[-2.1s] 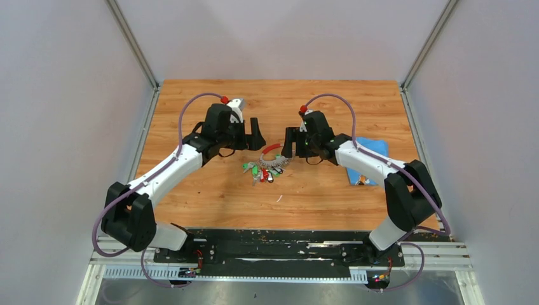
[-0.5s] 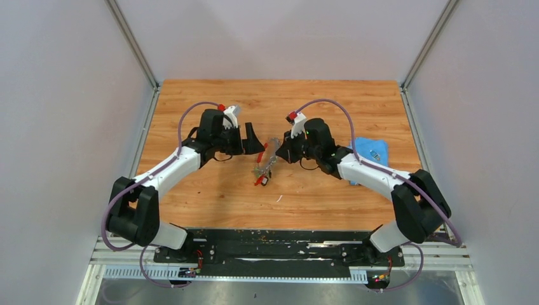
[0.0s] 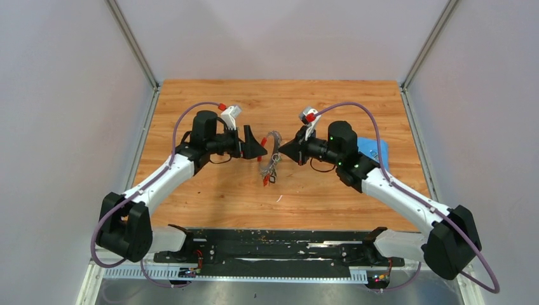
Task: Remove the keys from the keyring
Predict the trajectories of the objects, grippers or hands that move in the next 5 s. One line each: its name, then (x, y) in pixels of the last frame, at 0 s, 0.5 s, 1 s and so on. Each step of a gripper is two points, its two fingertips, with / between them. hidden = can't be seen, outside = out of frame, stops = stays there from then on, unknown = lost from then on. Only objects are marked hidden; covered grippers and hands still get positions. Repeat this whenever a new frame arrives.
large metal keyring with red grip and tagged keys: (271, 157) (272, 156) (274, 150) (271, 148) (269, 157) (268, 161) (271, 163) (277, 164) (283, 165) stops
robot's left gripper: (252, 149)/(266, 151) (260, 152)/(269, 150) (265, 146)/(267, 143) (267, 136)/(267, 134) (268, 141)/(268, 139) (270, 143)/(270, 143) (276, 147)/(276, 147) (285, 147)/(285, 147) (291, 149)/(291, 149) stops
robot's right gripper: (279, 149)/(279, 149) (278, 148)/(278, 148) (282, 137)/(282, 137) (285, 142)/(285, 142) (281, 149)/(281, 149) (281, 151)/(281, 151) (291, 161)/(298, 153) (295, 176)/(303, 165) (294, 180)/(302, 164) (288, 178)/(296, 162) (288, 175)/(294, 161)

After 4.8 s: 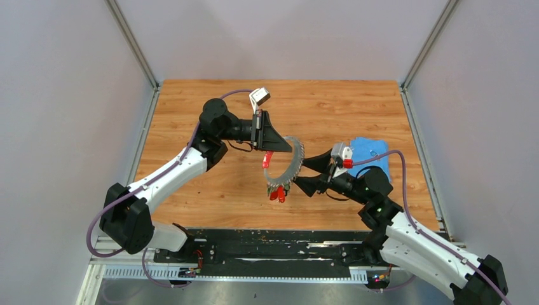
large metal keyring with red grip and tagged keys: (283, 166) (283, 166) (282, 163) (280, 162) (277, 163) (276, 170) (281, 180) (279, 188) (283, 189) (288, 192) (290, 193)
robot's left gripper: (292, 149)/(292, 149) (292, 149)/(292, 149) (291, 146)/(291, 146) (287, 142)/(287, 142) (284, 148)/(284, 148) (277, 159)/(277, 159) (279, 169)/(279, 169) (273, 175)/(276, 176) (266, 173)/(270, 174) (268, 175)/(273, 178) (276, 185)/(280, 193)
robot's right gripper: (289, 175)/(296, 161) (288, 171)/(293, 162) (294, 169)/(294, 169) (294, 172)/(294, 172) (295, 171)/(295, 171) (295, 172)/(295, 172) (297, 177)/(297, 177) (296, 187)/(296, 187) stops

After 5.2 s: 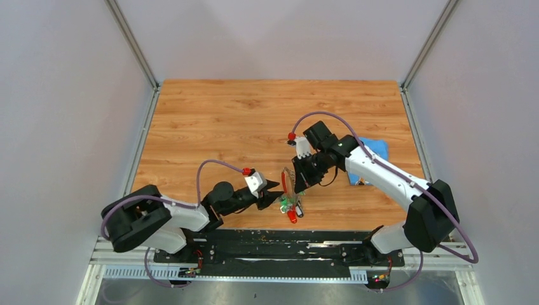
robot's left gripper: (280, 183)/(284, 191) (288, 181)/(291, 187) (292, 184)/(294, 190) (294, 185)/(297, 189) (297, 186)/(297, 186) (297, 186)/(297, 186) (298, 186)/(298, 186) (293, 185)/(297, 193) (285, 183)/(289, 190) (278, 172)/(285, 185) (284, 171)/(291, 189)

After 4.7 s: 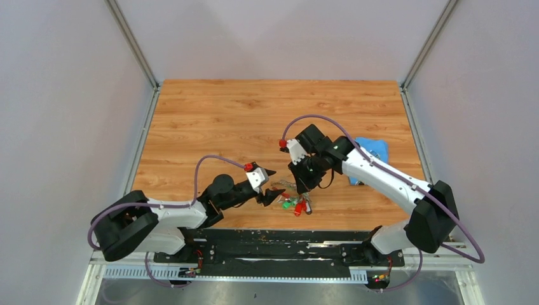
large metal keyring with red grip and tagged keys: (291, 194) (293, 197) (300, 196) (298, 184) (292, 181) (294, 185) (309, 192) (303, 190) (298, 187) stops
robot's left gripper: (277, 172)/(286, 189) (291, 179)/(295, 196) (296, 189)/(296, 190) (292, 179)/(293, 180) (288, 173)/(294, 185) (273, 169)/(281, 181) (260, 168)/(269, 174) (276, 172)/(282, 179) (285, 174)/(291, 184) (291, 178)/(292, 179) (292, 178)/(292, 178)
robot's right gripper: (299, 192)/(299, 192) (301, 193)/(301, 193) (301, 189)/(301, 189) (304, 177)/(304, 177) (302, 176)/(302, 176) (297, 179)/(297, 179) (299, 185)/(299, 185) (293, 181)/(293, 181) (295, 182)/(295, 182) (298, 182)/(298, 182) (303, 180)/(303, 180)

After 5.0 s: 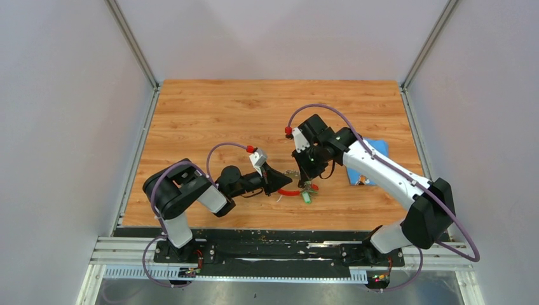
robot's right gripper: (302, 180)/(302, 180) (301, 178)/(301, 178) (296, 181)/(296, 181) (295, 183)/(297, 182) (297, 177)/(302, 174) (294, 173)/(300, 173) (297, 169)/(302, 172) (296, 169)/(300, 173) stops

